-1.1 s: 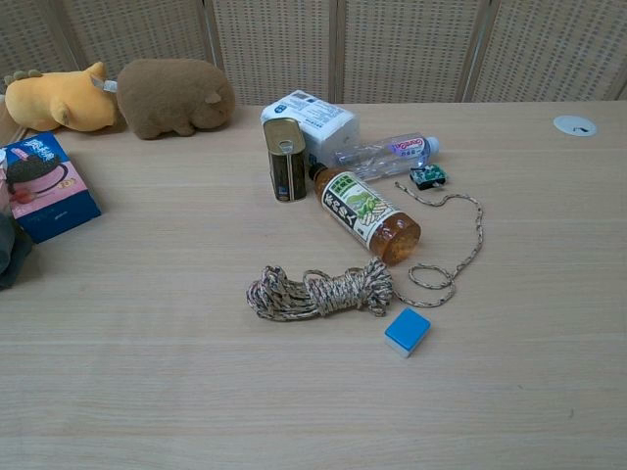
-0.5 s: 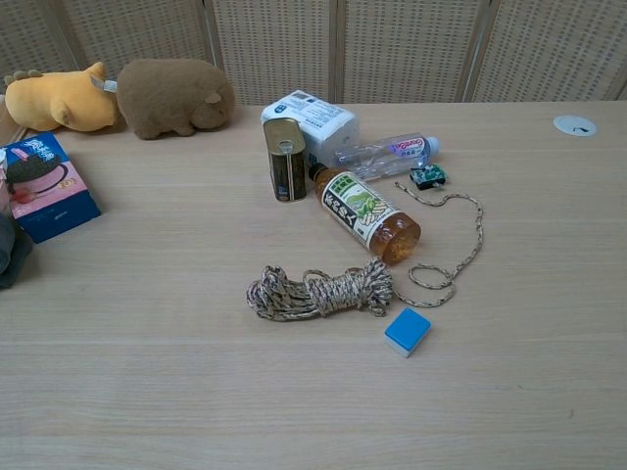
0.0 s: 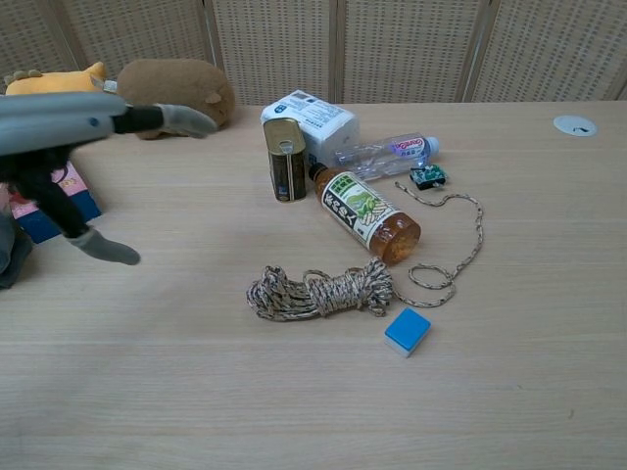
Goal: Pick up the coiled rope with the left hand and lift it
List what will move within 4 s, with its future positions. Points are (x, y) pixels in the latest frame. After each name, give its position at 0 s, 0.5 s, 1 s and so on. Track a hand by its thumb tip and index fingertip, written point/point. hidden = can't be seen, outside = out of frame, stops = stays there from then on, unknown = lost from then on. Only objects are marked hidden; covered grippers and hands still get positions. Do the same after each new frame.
coiled speckled rope: (331, 292) (331, 292) (331, 292) (328, 297) (316, 293) (297, 246) (267, 137) (242, 30) (334, 102)
five-fingered robot hand: (137, 258)/(215, 128) (266, 305)/(328, 194) (308, 336)/(362, 235) (310, 341)/(343, 271) (303, 324)/(314, 280) (289, 270)/(286, 233) (274, 190)/(267, 152) outside outside

